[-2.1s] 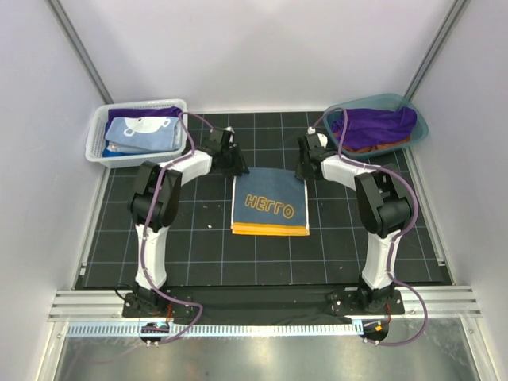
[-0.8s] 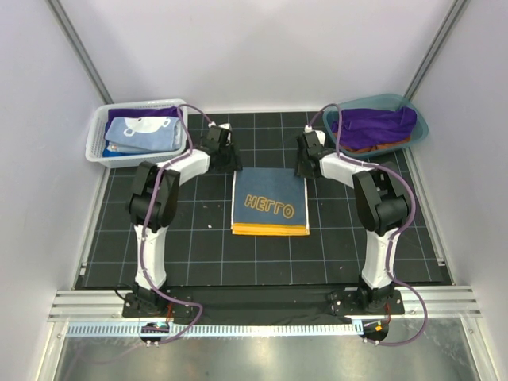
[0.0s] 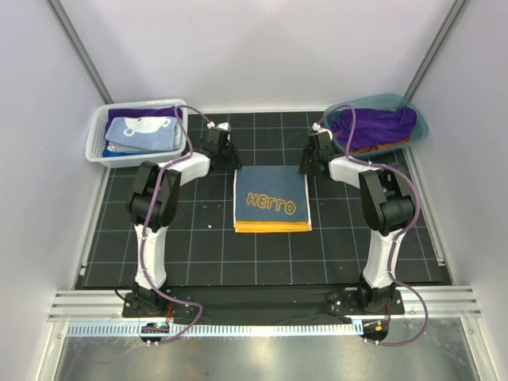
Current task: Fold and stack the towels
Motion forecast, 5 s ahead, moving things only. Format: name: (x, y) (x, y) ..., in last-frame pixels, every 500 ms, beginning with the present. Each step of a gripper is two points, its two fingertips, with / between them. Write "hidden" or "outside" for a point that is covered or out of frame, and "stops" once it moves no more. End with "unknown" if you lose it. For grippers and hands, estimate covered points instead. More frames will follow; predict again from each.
blue-grey towel with yellow trim: (272, 199) (272, 199) (272, 199) (272, 199) (274, 196) (278, 201) (280, 206) (280, 209) stops
robot's left gripper: (234, 167)/(241, 166) (234, 167)/(241, 166) (235, 167)/(241, 166) (238, 168)/(239, 168) (238, 166)/(238, 166) (239, 170)/(239, 170) (247, 190)/(247, 190) (244, 195)/(244, 195) (241, 197)/(246, 196) (240, 194)/(246, 193) (234, 210)/(247, 208)
robot's right gripper: (301, 170)/(309, 171) (300, 170)/(308, 171) (300, 169)/(307, 170) (302, 169)/(304, 169) (304, 162)/(304, 162) (310, 168)/(310, 168) (317, 188)/(318, 188) (319, 198)/(320, 198) (317, 205)/(323, 207) (311, 194)/(320, 196) (312, 212)/(322, 214)

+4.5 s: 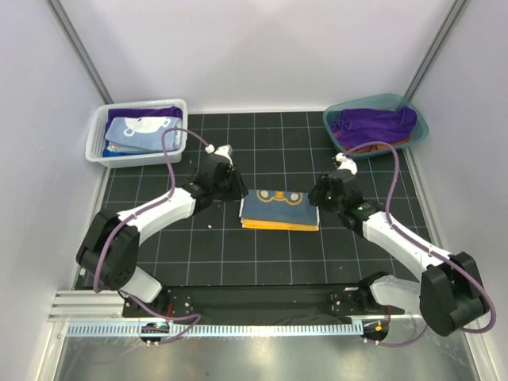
robot's left gripper: (241, 193)/(247, 192) (234, 210)/(247, 209) (236, 213)/(247, 211) (241, 214)/(246, 213) (244, 215)/(246, 214) (245, 214)/(245, 214) (246, 223)/(246, 223) (238, 224)/(249, 223) (245, 220)/(254, 218) (246, 226)/(251, 225) (231, 215)/(243, 211)
robot's right gripper: (309, 196)/(318, 198) (312, 212)/(322, 215) (315, 217)/(325, 219) (316, 219)/(322, 220) (318, 220)/(319, 221) (320, 214)/(321, 215) (321, 219)/(323, 220) (320, 219)/(329, 221) (298, 215)/(301, 215) (301, 227)/(304, 228) (303, 228)/(305, 228)

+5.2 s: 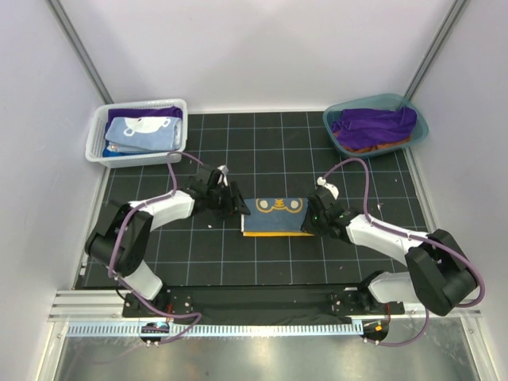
blue-grey towel with yellow trim: (278, 217) (278, 217) (270, 209) (237, 177) (208, 151) (197, 140) (186, 131) (172, 126) (158, 121) (144, 125) (143, 127)
robot's left gripper: (237, 218)/(250, 213) (250, 220)/(261, 216) (247, 211)/(247, 211) (221, 162)/(222, 162) (185, 139)/(185, 139) (185, 127)/(185, 127) (175, 126)/(175, 126) (143, 124)/(143, 124) (130, 119)/(131, 119) (116, 125)/(126, 122) (117, 128)/(136, 119)
robot's right gripper: (303, 228)/(305, 228) (302, 228)/(305, 228) (297, 220)/(307, 222) (295, 206)/(306, 208) (295, 212)/(307, 213) (296, 215)/(307, 215) (297, 217)/(308, 216) (298, 217)/(309, 217) (298, 220)/(309, 219) stops

